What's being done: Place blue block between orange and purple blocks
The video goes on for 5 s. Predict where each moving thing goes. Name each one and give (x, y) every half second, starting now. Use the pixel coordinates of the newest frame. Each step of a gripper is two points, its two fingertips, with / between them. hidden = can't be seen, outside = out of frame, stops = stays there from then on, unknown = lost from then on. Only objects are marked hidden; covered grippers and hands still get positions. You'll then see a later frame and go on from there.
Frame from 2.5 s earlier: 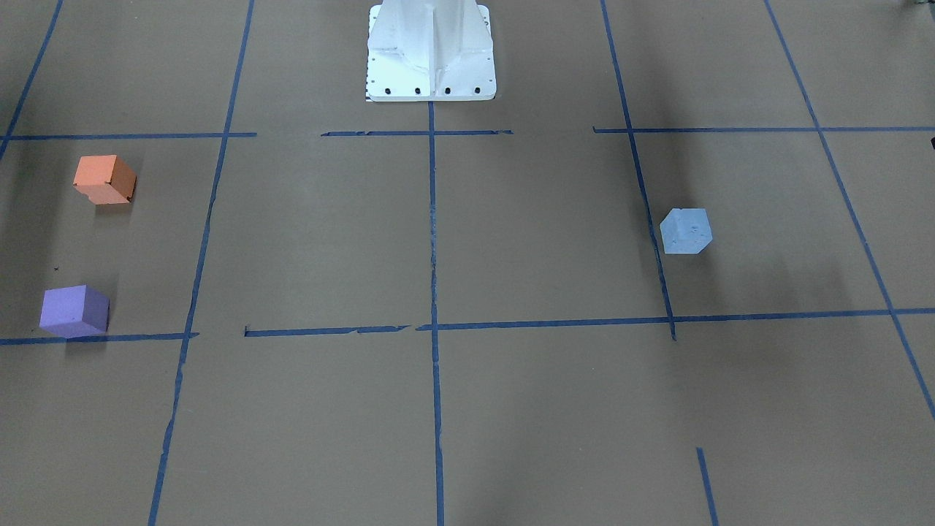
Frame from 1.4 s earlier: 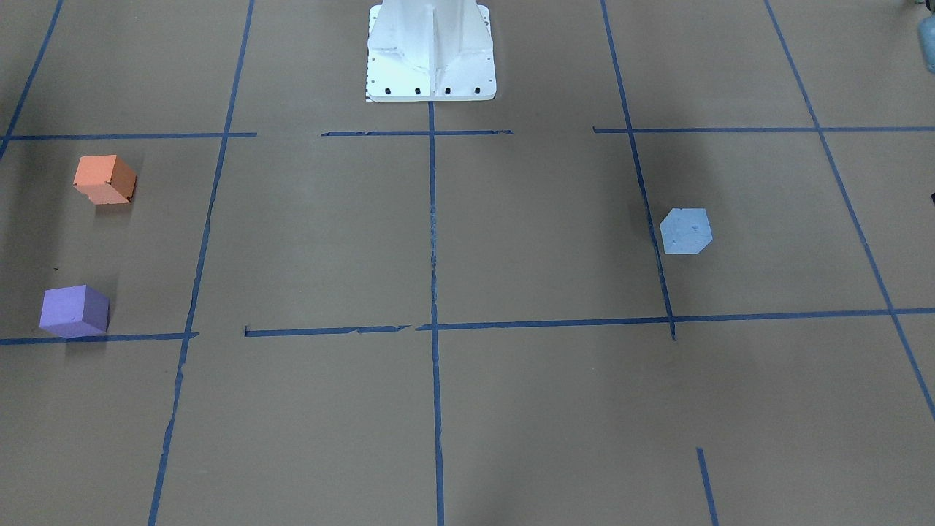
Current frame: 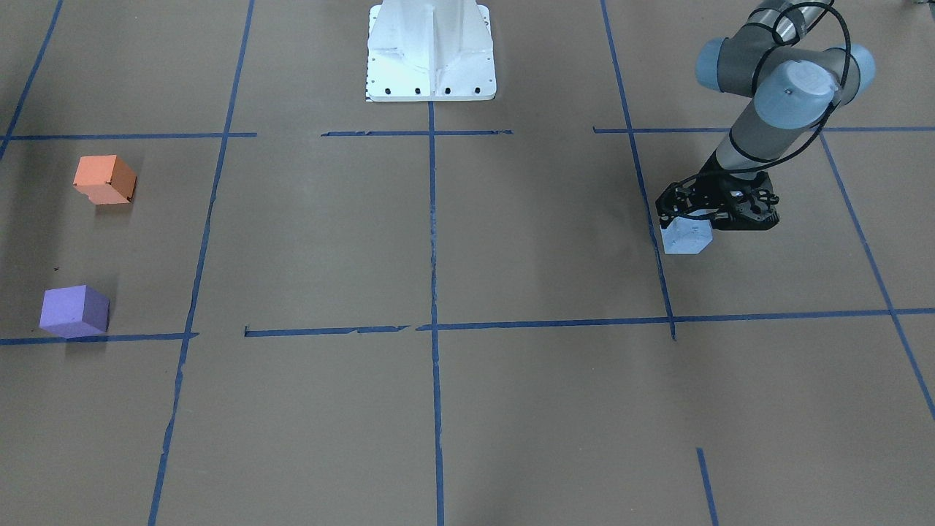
light blue block: (685, 231) (654, 238) (623, 245) (567, 243) (511, 241) (455, 238) stops
robot's left gripper: (711, 228)/(664, 228) (693, 234)/(657, 234) (633, 244)/(602, 245) (506, 237)/(475, 240) (466, 236)/(431, 240) (489, 234)/(437, 236) (640, 251)/(581, 246) (877, 259)/(811, 246) outside/(912, 222) outside/(908, 215) outside/(908, 214)
robot's right gripper: outside outside outside outside outside outside outside (214, 227)/(150, 234) (394, 229)/(334, 230) (466, 246)/(411, 246) (473, 240)/(420, 241)

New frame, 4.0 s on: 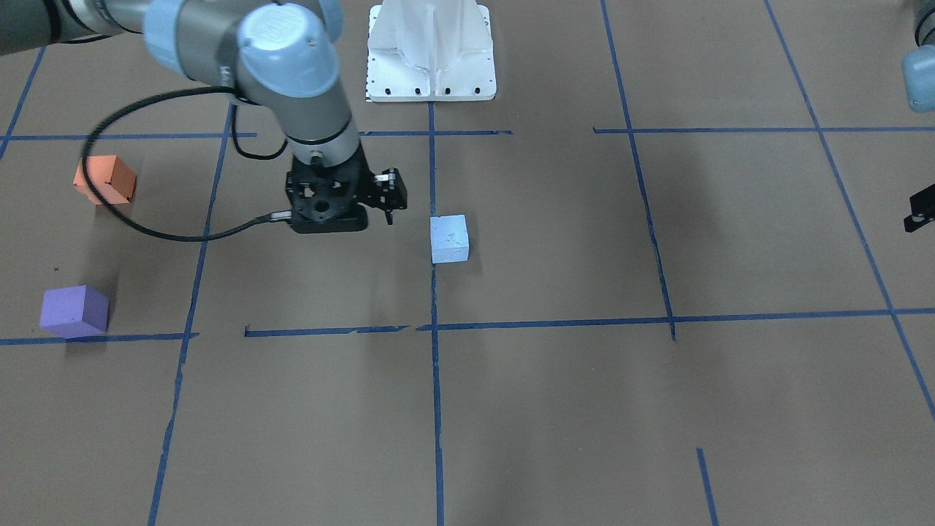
light blue block: (450, 238) (450, 238) (450, 238) (451, 239) (453, 240) (450, 242) (415, 245) (306, 245) (156, 238) (84, 236) (85, 240)
robot's right gripper: (383, 227)/(323, 229) (464, 245)/(409, 245) (473, 241)/(419, 242) (473, 239)/(421, 240) (484, 247)/(436, 247) (471, 252)/(438, 252) (400, 257)/(364, 258) (210, 240)/(170, 245) (122, 235)/(85, 239) (101, 242)/(67, 245) (105, 236)/(54, 241)

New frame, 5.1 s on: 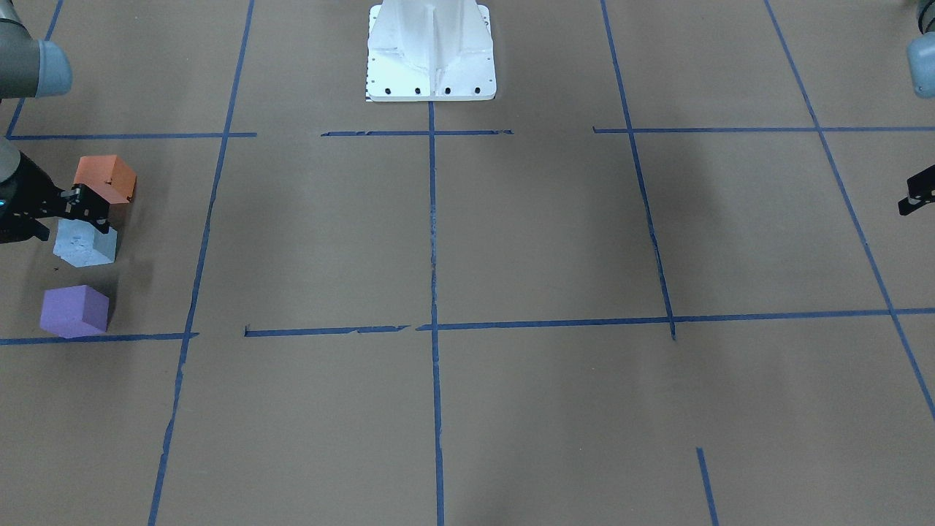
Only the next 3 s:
robot's left gripper: outside/(906, 208) outside/(906, 207) outside outside outside outside outside
robot's right gripper: (104, 233)/(49, 238) outside outside outside stops

